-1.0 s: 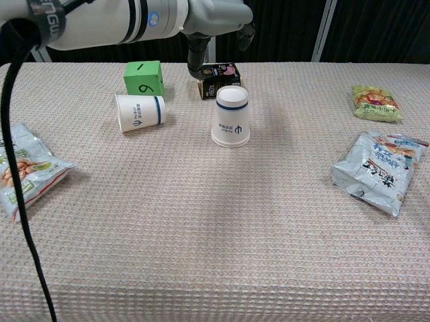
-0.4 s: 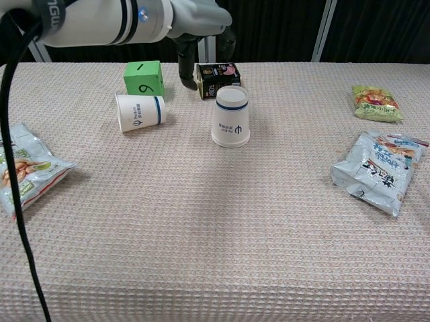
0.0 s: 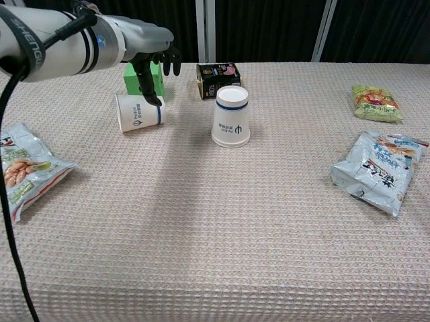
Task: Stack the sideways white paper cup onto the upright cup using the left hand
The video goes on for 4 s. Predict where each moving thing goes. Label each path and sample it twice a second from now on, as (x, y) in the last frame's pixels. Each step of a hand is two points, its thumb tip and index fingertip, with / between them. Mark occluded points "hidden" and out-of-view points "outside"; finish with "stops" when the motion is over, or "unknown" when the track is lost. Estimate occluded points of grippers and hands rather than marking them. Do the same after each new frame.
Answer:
white paper cup with blue stripe: (140, 112) (140, 112) (141, 111) (148, 74) (214, 39) (247, 54) (240, 61) (236, 85) (233, 104)
left five-fingered robot hand: (159, 105)/(177, 74) (153, 117)/(163, 88) (148, 122)/(159, 95) (161, 82)/(164, 50) (224, 36)/(216, 11) (258, 52)/(250, 26) (251, 62)/(243, 33) (244, 83)/(241, 48) (199, 80)/(202, 36)

